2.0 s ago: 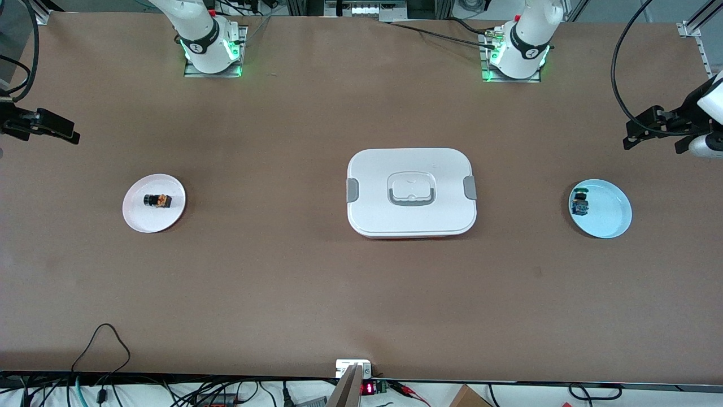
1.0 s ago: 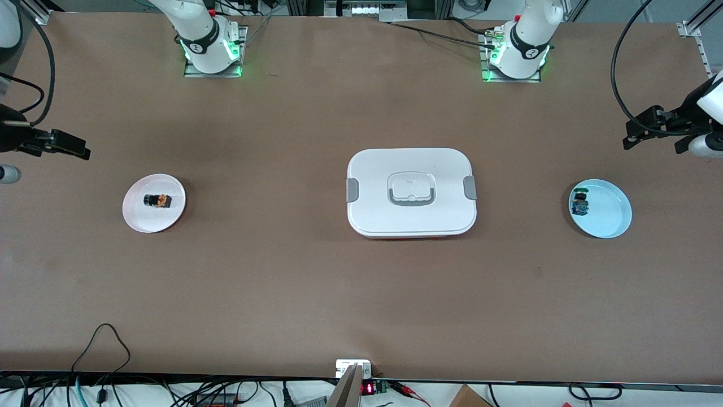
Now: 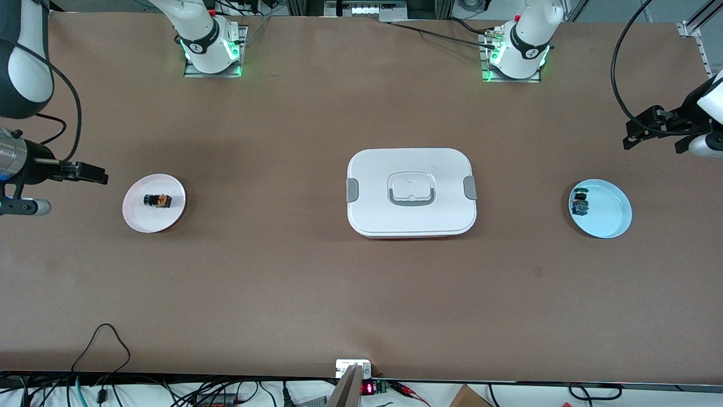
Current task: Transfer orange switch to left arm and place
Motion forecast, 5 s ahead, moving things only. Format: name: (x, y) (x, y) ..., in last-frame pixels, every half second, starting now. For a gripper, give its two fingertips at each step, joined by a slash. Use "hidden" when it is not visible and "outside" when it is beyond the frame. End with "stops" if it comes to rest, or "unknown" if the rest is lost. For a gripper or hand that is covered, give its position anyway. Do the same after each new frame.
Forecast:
robot's right gripper: (64, 178)/(104, 181) (77, 198)/(114, 202) (97, 202)/(131, 205) (118, 201)/(150, 204) (124, 200)/(155, 202) (130, 203)/(161, 204) (136, 204)/(166, 204) (141, 201)/(170, 202) (142, 200)/(171, 200) (142, 200)/(171, 200) (142, 201)/(165, 199)

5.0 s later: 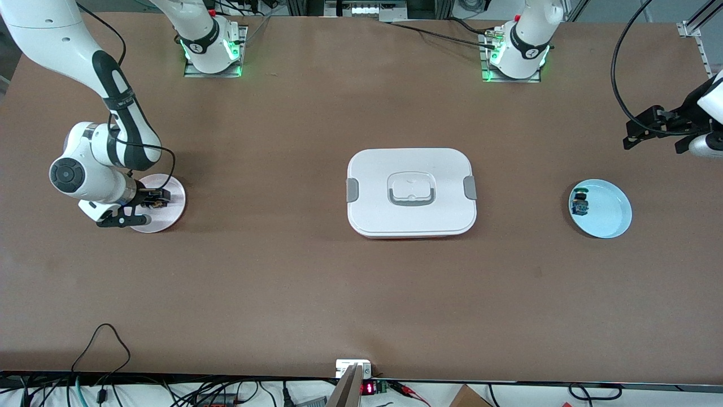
orange and black switch: (155, 200) (153, 200) (146, 202) (140, 204) (164, 204) (219, 187) (288, 168) (351, 156) (384, 142) (405, 136) (413, 134)
robot's left gripper: (626, 146)/(674, 149) (626, 146)/(674, 149) (627, 146)/(675, 149) (627, 146)/(675, 149) (627, 146)/(675, 149) (627, 146)/(675, 149) (626, 147)/(674, 151) (621, 157)/(669, 162) (635, 145)/(685, 149) (597, 127)/(632, 136) (536, 113)/(541, 125)
robot's right gripper: (142, 201)/(165, 199) (141, 201)/(163, 200) (130, 203)/(154, 200) (120, 207)/(147, 201) (149, 209)/(175, 196) (214, 191)/(238, 167) (285, 182)/(299, 149) (351, 175)/(360, 139) (387, 163)/(390, 125) (421, 150)/(422, 112) (421, 153)/(422, 115)

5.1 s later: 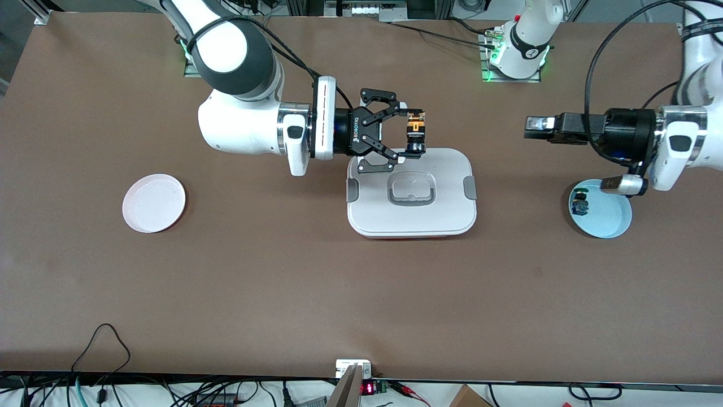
orange and black switch: (416, 133) (416, 136) (416, 138) (416, 139) (415, 139) (415, 139) (444, 136) (510, 142) (578, 164) (603, 187) (608, 199)
robot's left gripper: (526, 123)/(525, 131) (443, 129)/(448, 138) (428, 134)/(434, 142) (417, 128)/(425, 138) (408, 129)/(412, 134) (408, 129)/(412, 135) (420, 126)/(425, 133) (513, 134)/(524, 138) (573, 163)/(588, 163) (600, 185)/(614, 185) (603, 197)/(618, 198)
robot's right gripper: (421, 153)/(422, 115) (420, 155)/(422, 117) (420, 156)/(422, 119) (420, 158)/(422, 120) (419, 159)/(421, 121) (416, 163)/(419, 119) (399, 174)/(404, 124) (351, 189)/(360, 138) (296, 195)/(300, 146) (253, 196)/(259, 154) (211, 196)/(225, 170)

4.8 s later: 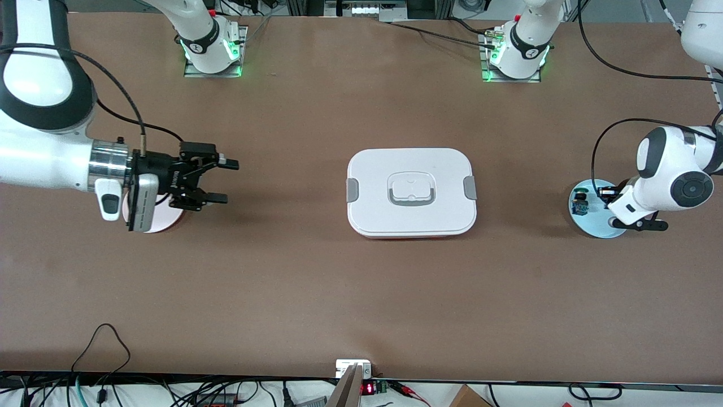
orange and black switch: (608, 197) (608, 203) (608, 210) stops
robot's left gripper: (604, 193)/(619, 193) (604, 203)/(618, 204) (602, 209)/(623, 210) (623, 224)/(661, 226) (625, 216)/(668, 218) (619, 204)/(661, 205) (655, 169)/(700, 167) (643, 155)/(687, 154) (634, 151)/(678, 151) stops
robot's right gripper: (228, 198)/(239, 166) (175, 186)/(201, 170) (114, 166)/(153, 160) (42, 164)/(85, 166) (52, 167)/(95, 169) (55, 165)/(97, 167) (55, 162)/(97, 164) (53, 163)/(96, 165) (41, 161)/(85, 163) (37, 157)/(82, 159) (37, 154)/(82, 157)

